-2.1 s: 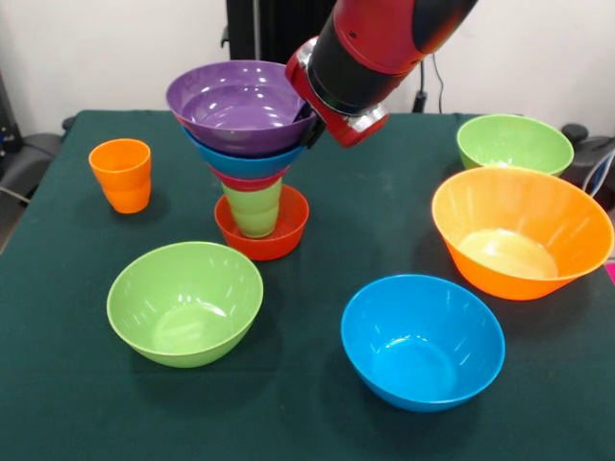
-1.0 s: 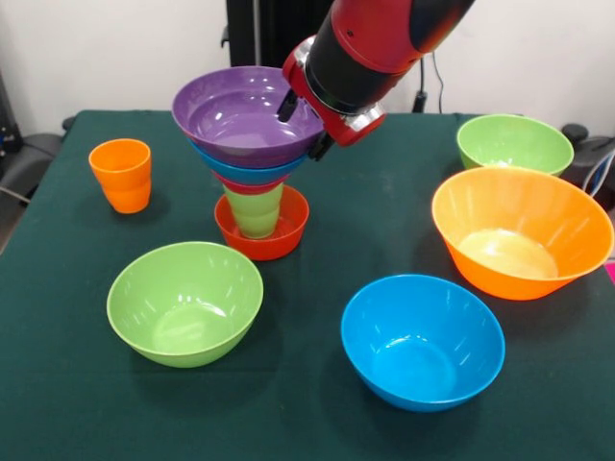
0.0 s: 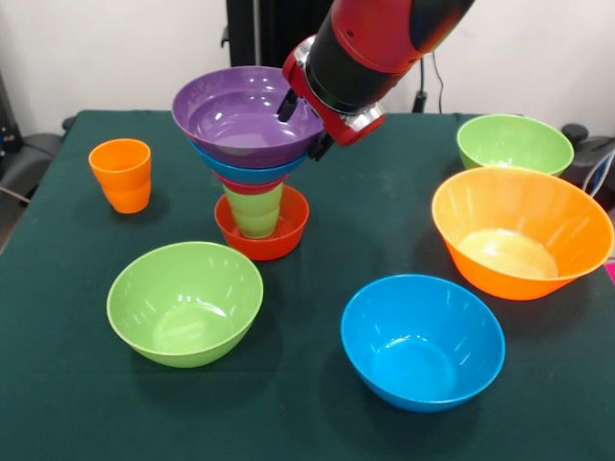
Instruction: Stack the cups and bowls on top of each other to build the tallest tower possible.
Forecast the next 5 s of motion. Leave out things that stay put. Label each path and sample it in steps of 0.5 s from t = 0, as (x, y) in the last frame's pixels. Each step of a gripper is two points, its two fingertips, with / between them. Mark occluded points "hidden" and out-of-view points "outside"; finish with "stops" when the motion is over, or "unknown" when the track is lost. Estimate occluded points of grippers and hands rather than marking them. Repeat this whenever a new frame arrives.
gripper: (310, 156)/(287, 128) (310, 156)/(287, 128) (310, 156)/(287, 128) (310, 156)/(287, 127) (310, 155)/(287, 127) (310, 155)/(288, 127) (310, 155)/(288, 127) (312, 156)/(290, 128) (313, 156)/(290, 128) (314, 157)/(291, 129) (322, 158)/(299, 130)

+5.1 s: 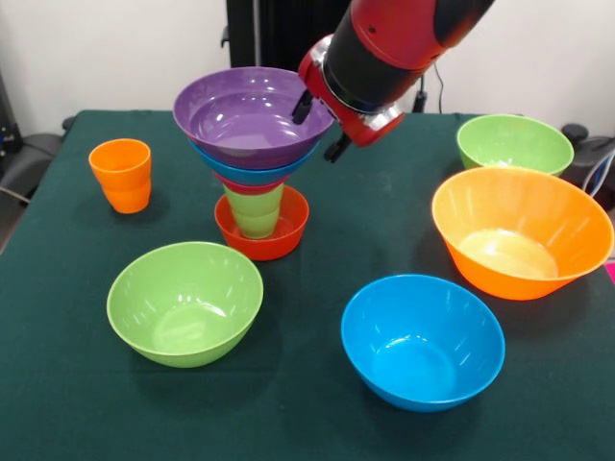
gripper: (325, 158)/(301, 130) (340, 156)/(316, 128) (351, 142)/(328, 113) (374, 124)/(349, 94) (385, 120)/(359, 90) (419, 123)/(390, 93) (503, 127)/(466, 100) (564, 122)/(518, 102) (531, 118)/(489, 101) (511, 125)/(474, 109) (526, 138)/(490, 124)

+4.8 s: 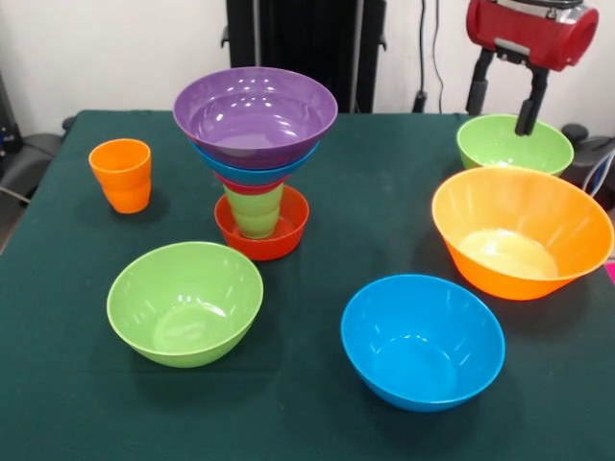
gripper: (517, 132)/(480, 117) (526, 142)/(491, 128) (519, 157)/(484, 143) (514, 203)/(478, 192) (499, 224)/(466, 211) (505, 186)/(474, 171) (528, 141)/(495, 126) (490, 154)/(461, 138) (441, 163)/(415, 145) (426, 169)/(401, 151) (450, 159)/(423, 142)

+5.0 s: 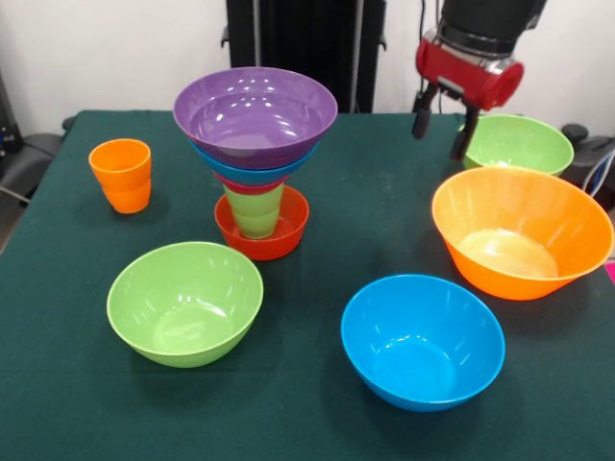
gripper: (449, 160)/(422, 143) (468, 145)/(438, 129) (466, 144)/(436, 128) (467, 146)/(437, 130) (470, 148)/(440, 132) (474, 151)/(444, 135) (477, 153)/(446, 137) (478, 155)/(448, 139) (475, 157)/(445, 142) (488, 155)/(457, 140) (521, 145)/(490, 131)

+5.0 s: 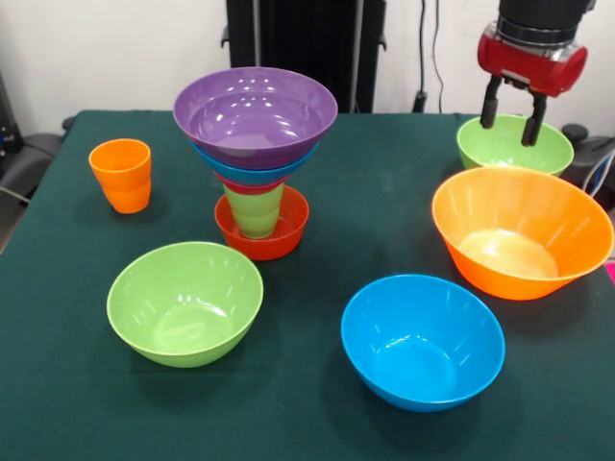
gripper: (519, 146)/(489, 132) (526, 147)/(495, 133) (526, 148)/(495, 134) (521, 147)/(490, 133) (492, 151)/(460, 136) (454, 158)/(424, 142) (423, 206)/(396, 189) (418, 247)/(392, 230) (455, 232)/(426, 216) (453, 170)/(423, 152) (426, 149)/(396, 129)

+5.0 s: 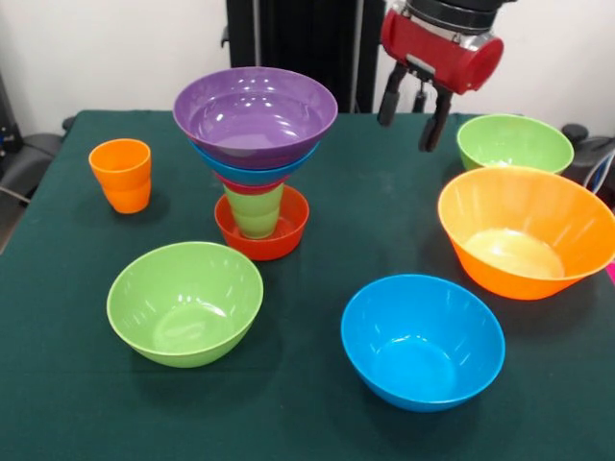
gripper: (421, 148)/(391, 129) (424, 156)/(394, 137) (450, 158)/(420, 140) (457, 173)/(427, 156) (429, 215)/(401, 199) (421, 239)/(395, 223) (440, 231)/(412, 215) (483, 184)/(452, 169) (497, 169)/(464, 154) (495, 172)/(462, 157) (482, 199)/(451, 183)

